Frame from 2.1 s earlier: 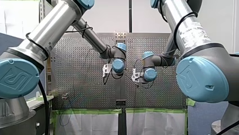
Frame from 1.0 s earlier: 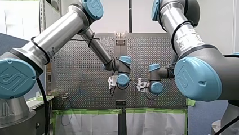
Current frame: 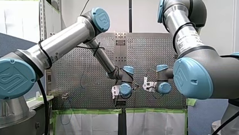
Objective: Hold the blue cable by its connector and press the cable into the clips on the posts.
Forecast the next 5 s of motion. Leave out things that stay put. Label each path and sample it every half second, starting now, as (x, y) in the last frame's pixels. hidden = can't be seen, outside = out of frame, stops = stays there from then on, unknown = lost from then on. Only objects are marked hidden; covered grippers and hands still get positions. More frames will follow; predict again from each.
blue cable: (94, 87) (95, 86) (96, 85) (97, 84) (97, 84) (97, 83) (97, 82) stops
robot's left gripper: (130, 90) (135, 85) (135, 89) (137, 86) (136, 86) (135, 86) (134, 84) (133, 88) (130, 86) (127, 88) (128, 87)
robot's right gripper: (152, 87) (154, 88) (156, 87) (157, 85) (158, 87) (158, 85) (157, 84) stops

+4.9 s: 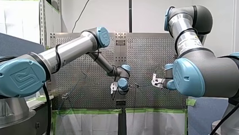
robot's left gripper: (127, 89) (132, 84) (131, 89) (134, 85) (135, 86) (135, 86) (135, 86) (135, 81) (131, 74) (127, 67) (123, 61)

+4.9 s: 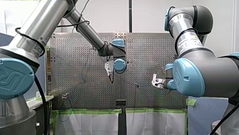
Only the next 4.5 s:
robot's left gripper: (124, 63) (121, 57) (116, 51) (112, 58) (109, 68) stops
robot's right gripper: (159, 84) (159, 84) (160, 83) (164, 77) (164, 71) stops

